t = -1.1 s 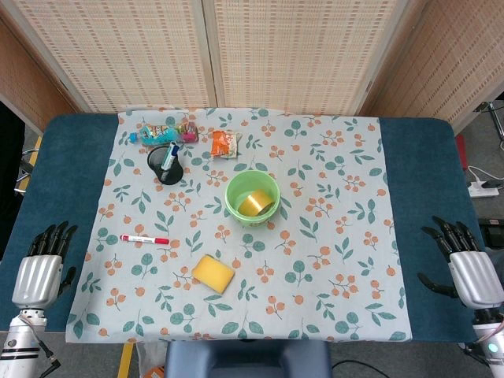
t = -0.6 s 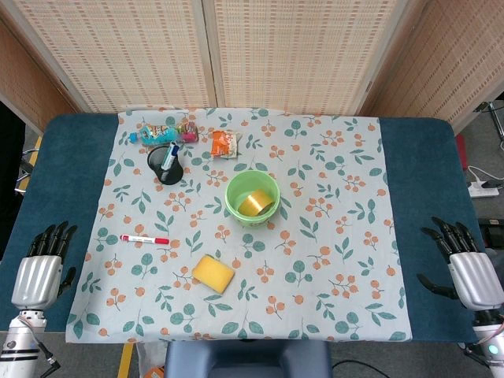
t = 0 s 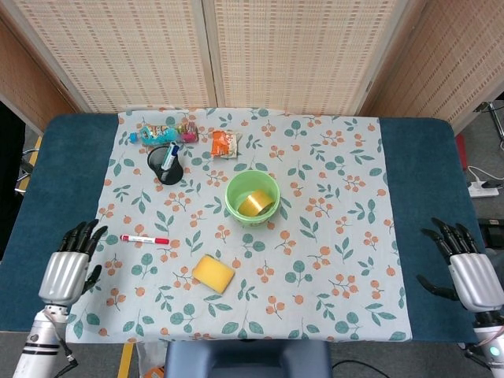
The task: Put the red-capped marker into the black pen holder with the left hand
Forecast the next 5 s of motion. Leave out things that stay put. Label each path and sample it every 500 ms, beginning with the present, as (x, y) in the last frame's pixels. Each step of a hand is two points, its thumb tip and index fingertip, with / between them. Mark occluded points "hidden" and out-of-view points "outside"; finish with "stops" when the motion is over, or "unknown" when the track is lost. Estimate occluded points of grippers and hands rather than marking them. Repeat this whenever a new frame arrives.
red-capped white marker: (145, 239) (145, 239) (145, 239) (145, 239) (145, 239) (144, 241) (143, 240) (137, 226) (134, 195) (154, 161) (169, 152)
left robot hand: (99, 266)/(106, 227) (168, 259)/(180, 225) (158, 247)/(167, 225) (146, 248)/(156, 226) (151, 247)/(159, 232) (151, 247)/(158, 234) (150, 246)/(156, 235) (145, 232)/(150, 223) (142, 199)/(146, 189) (157, 165)/(157, 152) (172, 153)/(173, 143)
right robot hand: (417, 276)/(421, 230) (423, 275)/(428, 229) (423, 275)/(428, 231) (422, 274)/(427, 230) (425, 273)/(430, 228) (427, 272)/(431, 228) (427, 271)/(432, 228) (428, 270)/(434, 227) (432, 269)/(440, 225) (436, 268)/(445, 224) (440, 266)/(451, 222)

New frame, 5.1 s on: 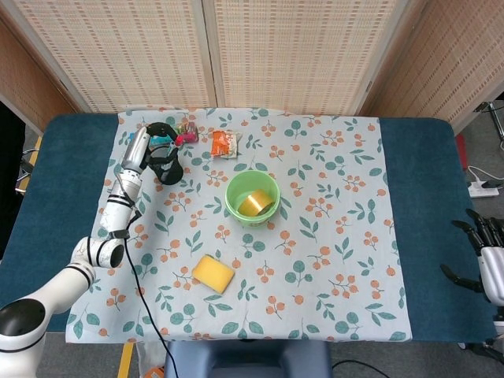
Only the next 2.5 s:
red-capped white marker: (172, 150) (171, 154) (167, 159) (167, 166) stops
left robot hand: (175, 151)/(176, 141) (176, 154)/(177, 144) (168, 158)/(171, 139) (159, 153)/(164, 120) (137, 174)/(147, 143) (81, 234)/(92, 207)
right robot hand: (441, 265)/(452, 221) (443, 265)/(453, 222) (441, 265)/(452, 222) (438, 266)/(448, 223) (427, 271)/(435, 227) (418, 277)/(422, 233)

